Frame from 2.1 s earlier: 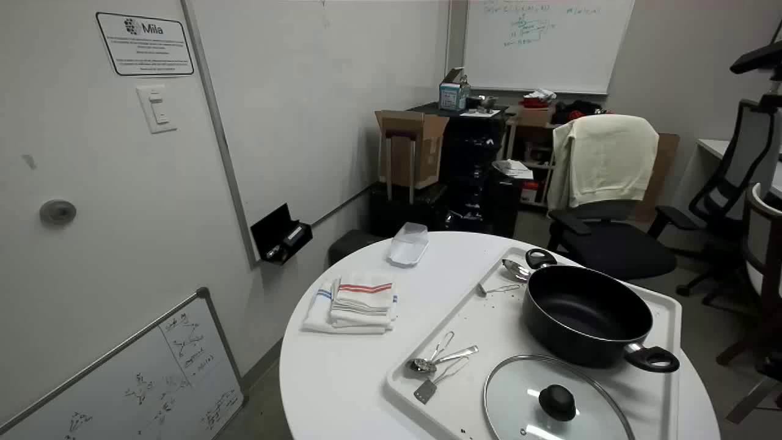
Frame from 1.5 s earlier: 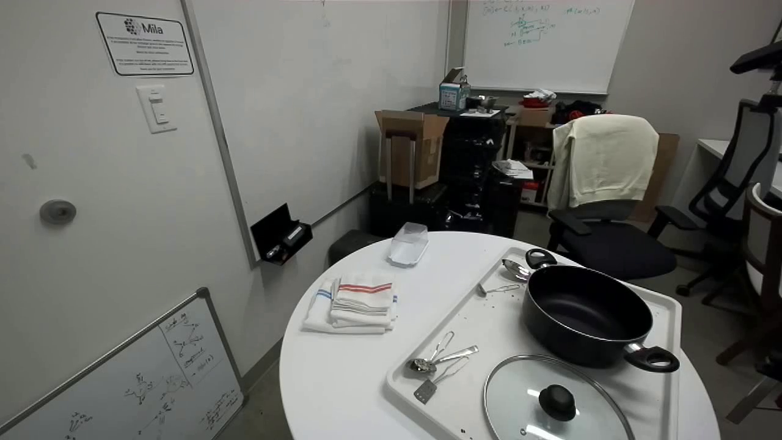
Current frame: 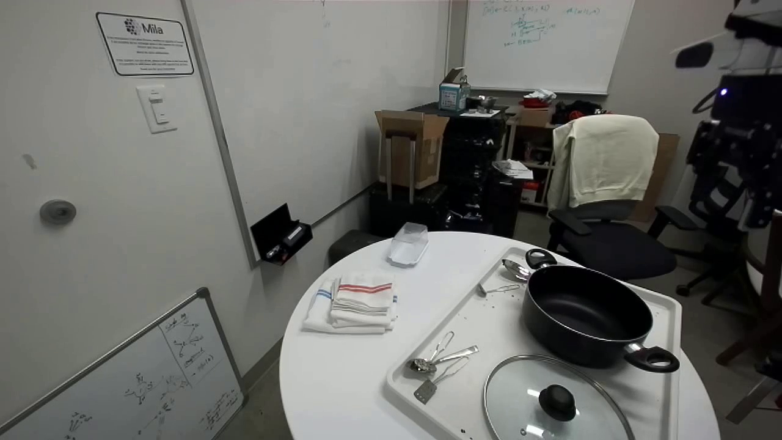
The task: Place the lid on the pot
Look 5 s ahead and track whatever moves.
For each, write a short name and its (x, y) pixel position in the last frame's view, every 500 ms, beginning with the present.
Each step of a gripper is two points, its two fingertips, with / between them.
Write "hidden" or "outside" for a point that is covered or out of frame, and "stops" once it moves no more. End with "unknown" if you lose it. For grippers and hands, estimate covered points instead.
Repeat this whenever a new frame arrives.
glass lid with black knob: (558, 412) (558, 412) (558, 412) (558, 412) (558, 412) (558, 412) (558, 412) (558, 412) (556, 411) (572, 408) (593, 405)
gripper: (696, 199)/(742, 227) (647, 263)/(692, 298) (606, 304)/(648, 344) (585, 338)/(625, 380) (564, 360)/(602, 403) (548, 371)/(582, 413) (540, 379)/(575, 422) (543, 378)/(577, 421) (549, 383)/(572, 413) (549, 384)/(566, 407) (562, 386)/(582, 410)

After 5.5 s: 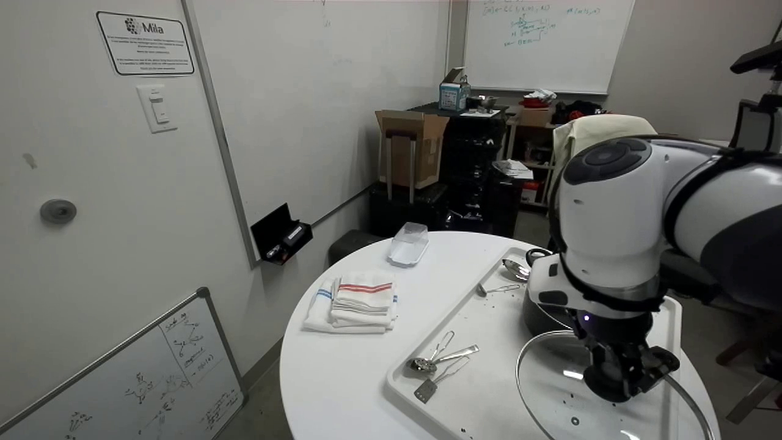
glass lid with black knob: (616, 402) (636, 352) (639, 306) (636, 283) (621, 278) (609, 278) (602, 287) (595, 295) stops
gripper: (596, 363)/(624, 387) (618, 307)/(647, 327) (626, 270)/(648, 286) (635, 250)/(650, 263) (623, 245)/(633, 258) (606, 255)/(615, 267) (599, 265)/(607, 278) (597, 271)/(605, 284) (595, 275)/(601, 287) stops

